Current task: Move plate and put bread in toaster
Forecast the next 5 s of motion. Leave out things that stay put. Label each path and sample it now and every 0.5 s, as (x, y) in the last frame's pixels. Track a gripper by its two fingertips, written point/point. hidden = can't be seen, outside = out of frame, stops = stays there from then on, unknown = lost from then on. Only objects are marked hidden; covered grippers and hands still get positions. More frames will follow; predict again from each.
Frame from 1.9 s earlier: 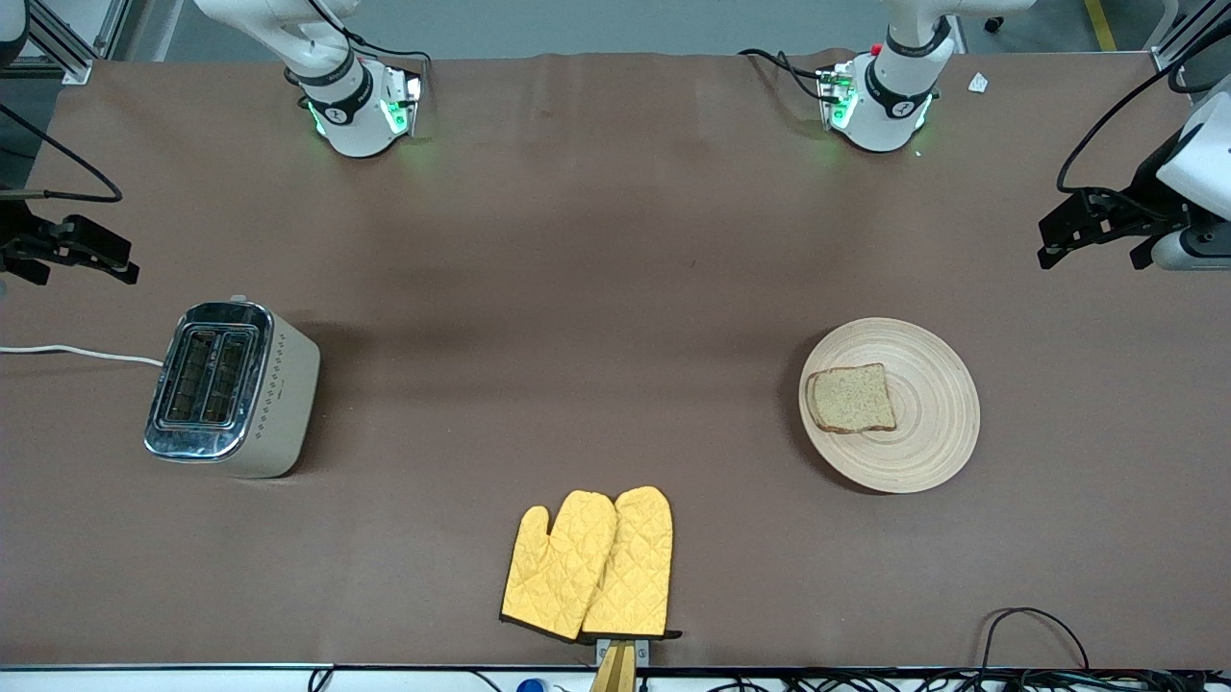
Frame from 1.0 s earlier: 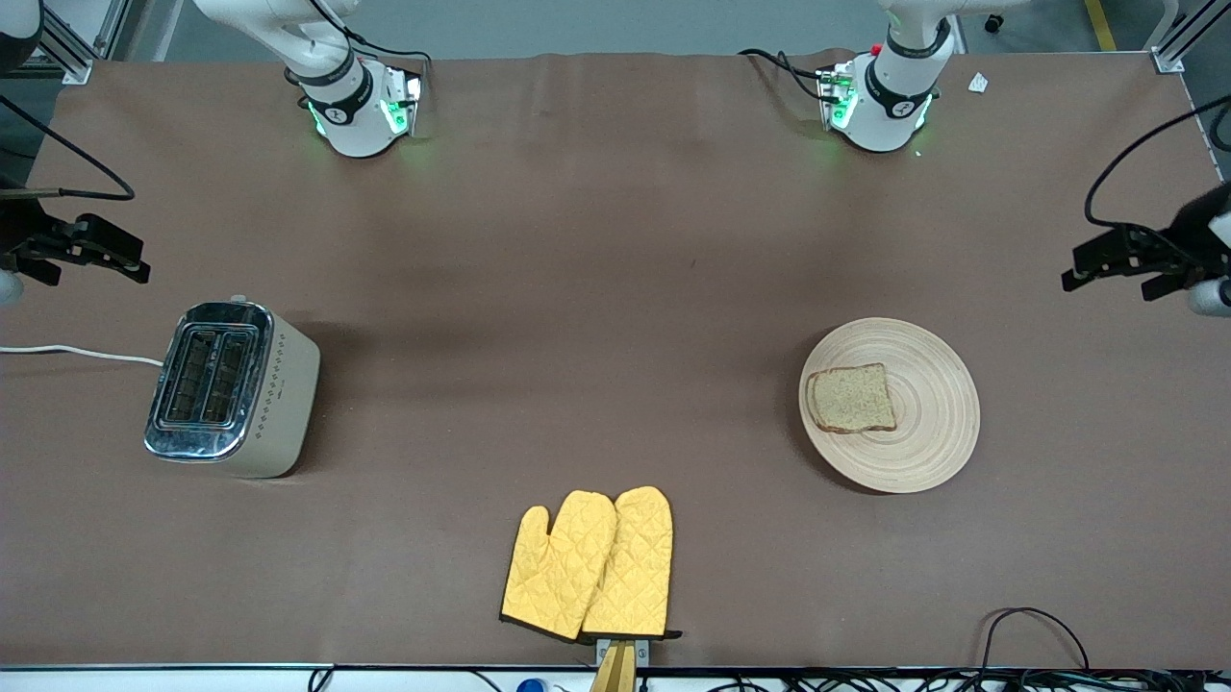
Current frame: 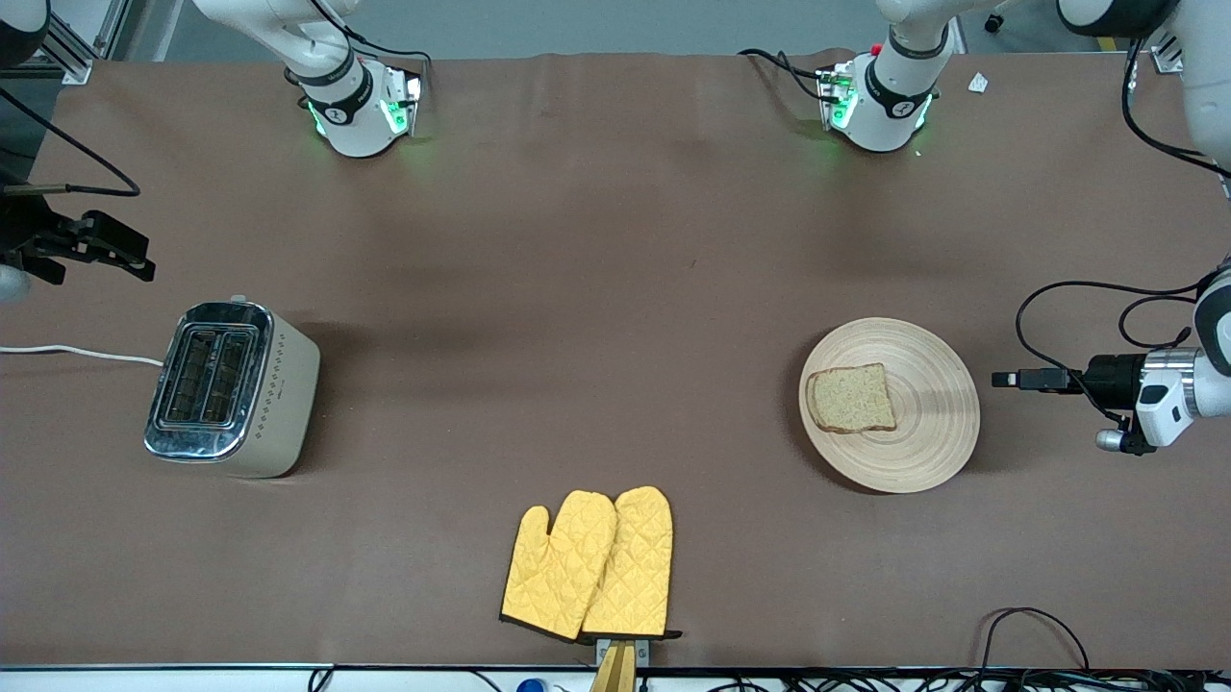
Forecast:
round wooden plate: (889, 404) (889, 404) (889, 404) (887, 404) (842, 406) (745, 402) (624, 391) (503, 379) (482, 378) stops
slice of bread: (852, 398) (852, 398) (852, 398) (849, 397) (802, 397) (706, 394) (588, 384) (470, 375) (450, 373) stops
robot's left gripper: (994, 380)/(1019, 384) (978, 393)/(995, 401) (962, 402)/(973, 407) (960, 406)/(961, 407) (930, 410)/(931, 411) (812, 434)/(813, 436) (651, 423)/(653, 424) (557, 375)/(559, 376) (551, 371)/(555, 373) (571, 396)/(594, 402) (639, 414)/(670, 424)
robot's right gripper: (66, 277)/(149, 274) (66, 277)/(149, 274) (69, 277)/(152, 273) (67, 277)/(151, 273) (65, 276)/(148, 273) (62, 277)/(145, 274) (131, 307)/(201, 303) (247, 362)/(306, 357) (337, 379)/(390, 376) (380, 379)/(430, 375) (391, 380)/(425, 377)

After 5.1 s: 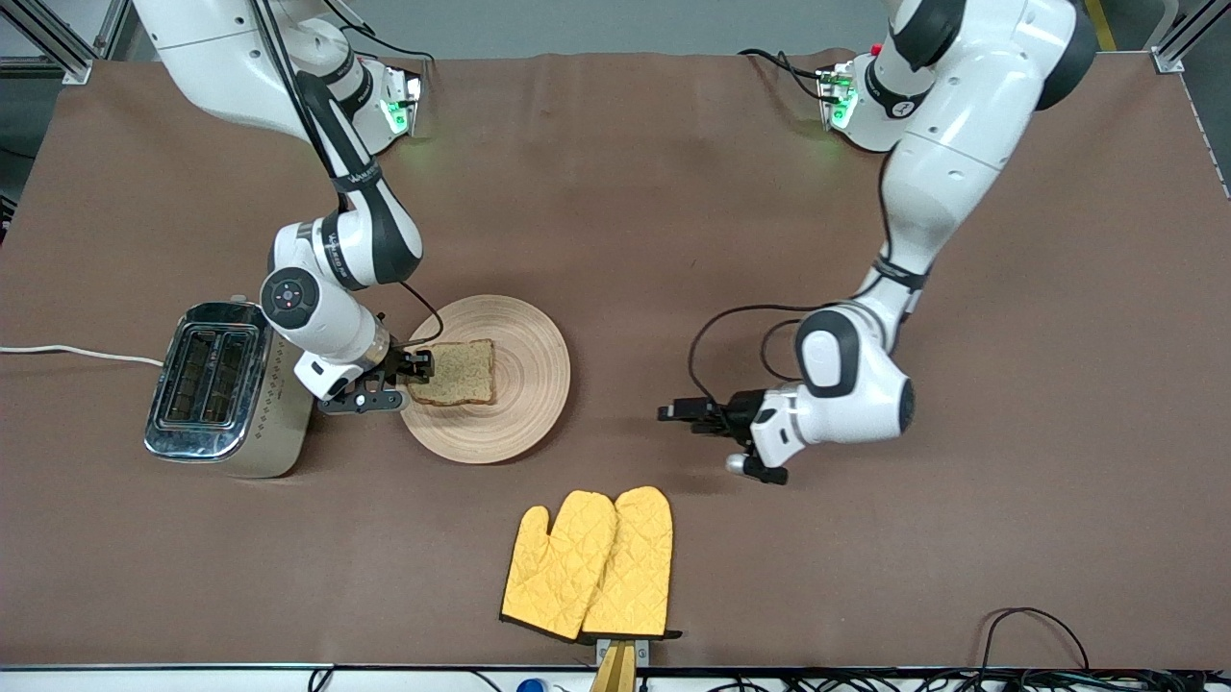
slice of bread: (452, 373) (452, 373) (452, 373) (452, 373) (447, 376) (386, 366) (298, 361) (217, 366) (196, 381) (206, 386) hidden
robot's left gripper: (659, 414)/(690, 426) (808, 416)/(848, 437) (932, 372)/(994, 396) (1000, 291)/(1080, 306) (1019, 282)/(1101, 293) (1051, 281)/(1137, 289) (1051, 263)/(1139, 270) (1054, 268)/(1141, 273) (1054, 270)/(1138, 273) (1067, 272)/(1151, 274) (1066, 272)/(1150, 274)
robot's right gripper: (393, 380)/(424, 378) (398, 379)/(422, 378) (401, 378)/(421, 377) (412, 378)/(414, 378) (408, 376)/(410, 376) (355, 361)/(357, 361) (218, 332)/(221, 333) (133, 336)/(136, 337) (135, 348)/(139, 349) (144, 347)/(147, 348) (171, 347)/(174, 348)

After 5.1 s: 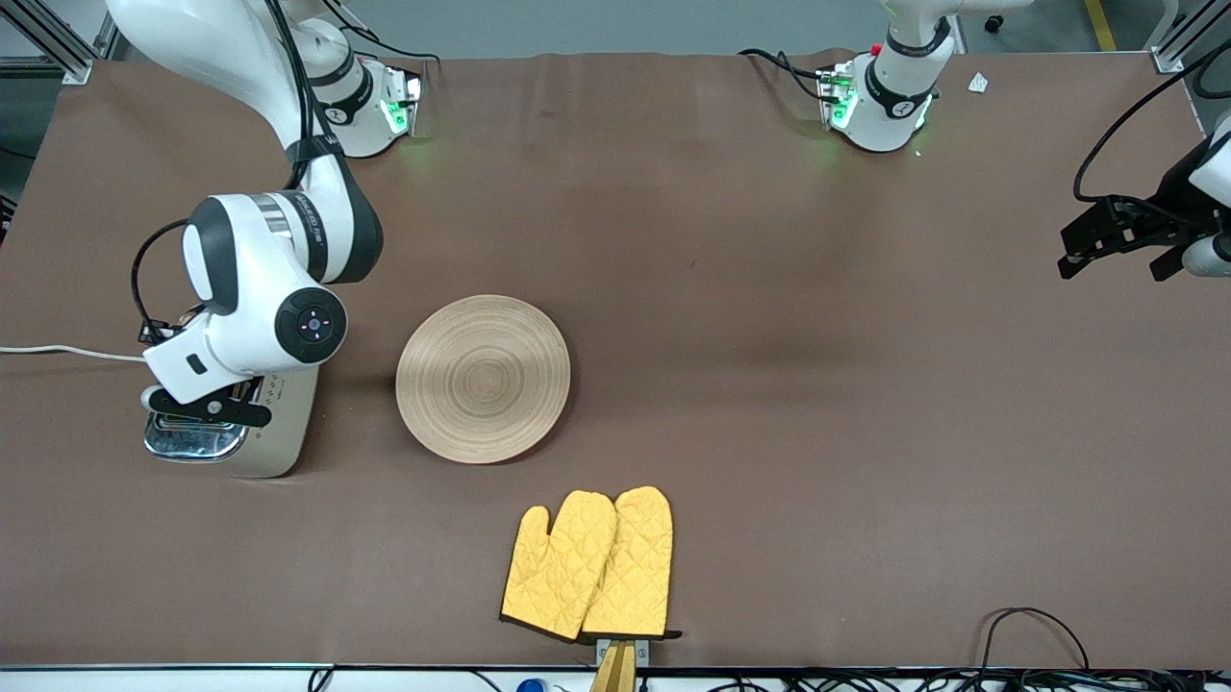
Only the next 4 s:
robot's right gripper: (174, 347)/(177, 348) (181, 349)/(184, 349) (191, 350)/(194, 351) (186, 365)/(189, 366) (185, 378)/(188, 378) (181, 384)/(208, 388) (176, 376)/(248, 391) (155, 356)/(231, 379) (118, 300)/(199, 319)

